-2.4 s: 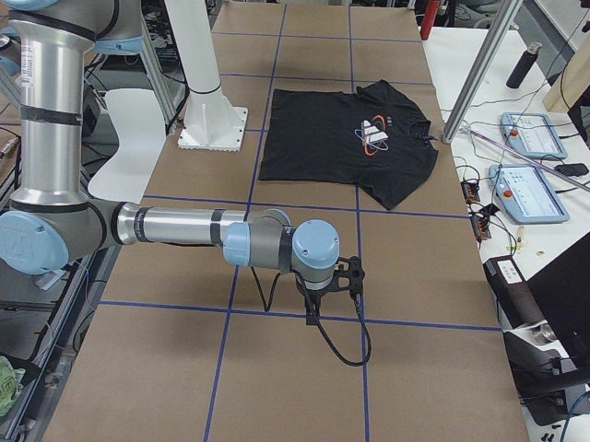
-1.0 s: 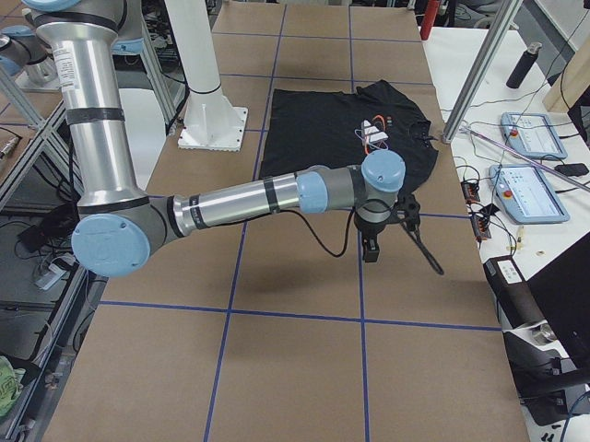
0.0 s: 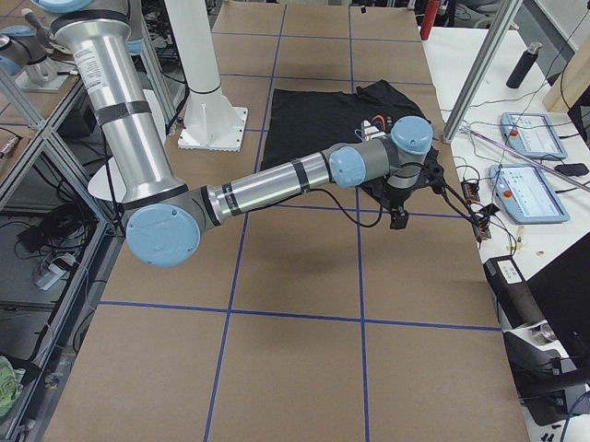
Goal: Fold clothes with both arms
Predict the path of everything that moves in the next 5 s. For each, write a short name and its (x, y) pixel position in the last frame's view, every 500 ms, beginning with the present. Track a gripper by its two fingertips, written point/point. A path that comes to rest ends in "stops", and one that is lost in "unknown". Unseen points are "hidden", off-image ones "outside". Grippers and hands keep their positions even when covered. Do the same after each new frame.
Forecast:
robot's left gripper: (368, 8)/(366, 14) (373, 22)/(372, 26) (377, 42)/(378, 45) (381, 53)/(384, 56) stops
robot's right gripper: (388, 198)/(397, 225) (399, 196)/(404, 220) (404, 185)/(408, 208) (400, 178)/(403, 200) (391, 189)/(397, 207) (390, 197)/(396, 212) (390, 198)/(395, 210) (388, 198)/(393, 210) (387, 199)/(392, 209) (391, 203)/(391, 203) (399, 184)/(399, 184)

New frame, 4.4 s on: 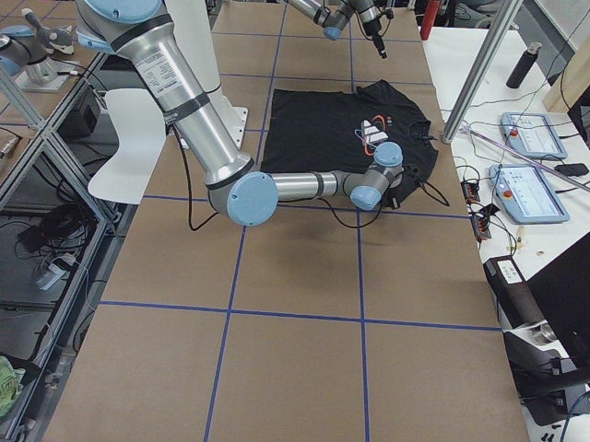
robot's left gripper: (382, 55)/(384, 58) (382, 55)/(384, 58) (382, 55)/(384, 59) (382, 56)/(384, 59) (382, 56)/(385, 59) (382, 55)/(385, 59) (382, 55)/(385, 59) (382, 56)/(385, 60) (377, 71)/(379, 75) (384, 72)/(386, 78) (384, 73)/(385, 79)
robot's right gripper: (391, 203)/(391, 204) (398, 187)/(398, 188) (403, 155)/(403, 155) (400, 140)/(400, 141) (403, 143)/(403, 143) (402, 138)/(402, 139) (398, 132)/(400, 137) (404, 120)/(408, 138) (415, 110)/(417, 131) stops

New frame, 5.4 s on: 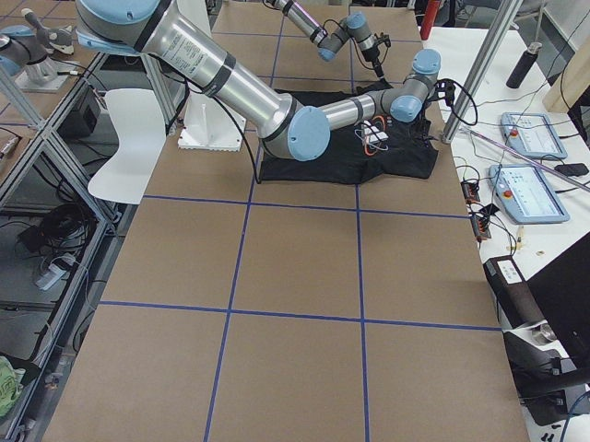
robot's left gripper: (382, 76)/(384, 82) (382, 77)/(384, 83) (383, 78)/(384, 83) (382, 80)/(383, 84) (382, 80)/(383, 84) (382, 80)/(383, 84) (383, 81)/(383, 83) (385, 80)/(385, 80) (386, 83)/(386, 83) (385, 104)/(386, 104) (385, 112)/(385, 112)

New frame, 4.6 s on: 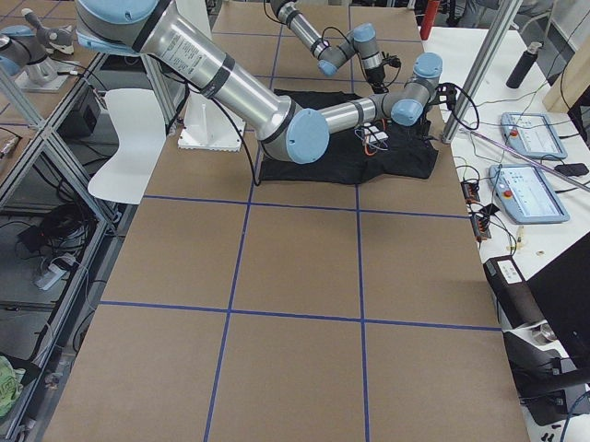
robot's left gripper: (385, 107)/(385, 107) (385, 112)/(385, 113) (383, 108)/(387, 111) (362, 94)/(366, 95) (333, 70)/(335, 69) (314, 60)/(316, 60) (298, 67)/(299, 67) (285, 79)/(286, 80) (280, 84)/(281, 86) (279, 89)/(280, 91) (279, 91)/(279, 93)
robot's right gripper: (417, 112)/(418, 133) (418, 114)/(419, 135) (417, 113)/(418, 134) (397, 118)/(397, 140) (373, 131)/(367, 154) (340, 141)/(334, 164) (315, 147)/(310, 169) (304, 149)/(299, 172) stops

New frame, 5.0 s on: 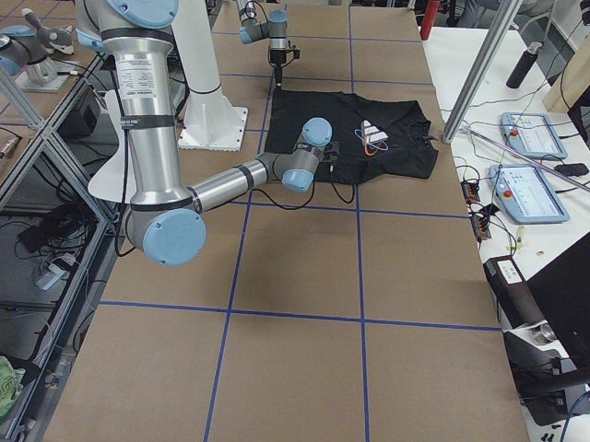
robot's right gripper: (302, 148)/(297, 171) (302, 148)/(297, 171) (302, 149)/(297, 171) (301, 150)/(296, 172) (291, 149)/(288, 171) (279, 156)/(276, 177) (269, 157)/(265, 177) (264, 158)/(260, 176) (264, 163)/(260, 180) (264, 168)/(261, 183) (265, 172)/(263, 180)

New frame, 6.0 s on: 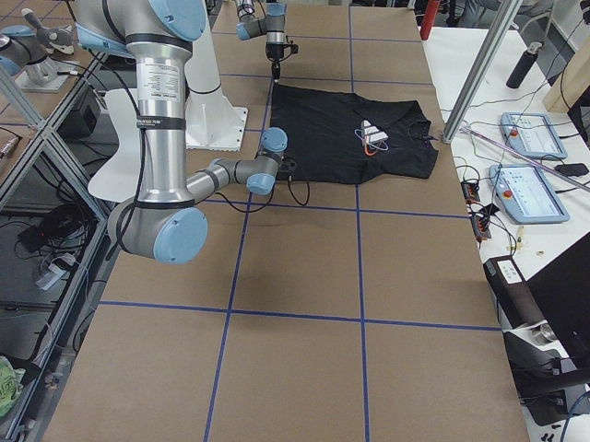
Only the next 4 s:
black printed t-shirt: (348, 137) (347, 137) (346, 136) (338, 135) (324, 133) (316, 132) (313, 130) (327, 130) (339, 131)
robot's left gripper: (276, 90)/(276, 90) (276, 90)/(276, 90) (275, 88)/(276, 88) (270, 80)/(271, 80) (262, 70)/(262, 69) (251, 59)/(251, 59) (258, 57)/(258, 56) (285, 62)/(285, 62) (317, 56)/(317, 56)
robot's right gripper: (264, 172)/(262, 181) (263, 177)/(262, 178) (264, 173)/(264, 173) (260, 157)/(260, 157) (245, 148)/(245, 149) (232, 142)/(232, 143) (255, 143)/(254, 144) (298, 142)/(298, 143) (327, 147)/(327, 148)

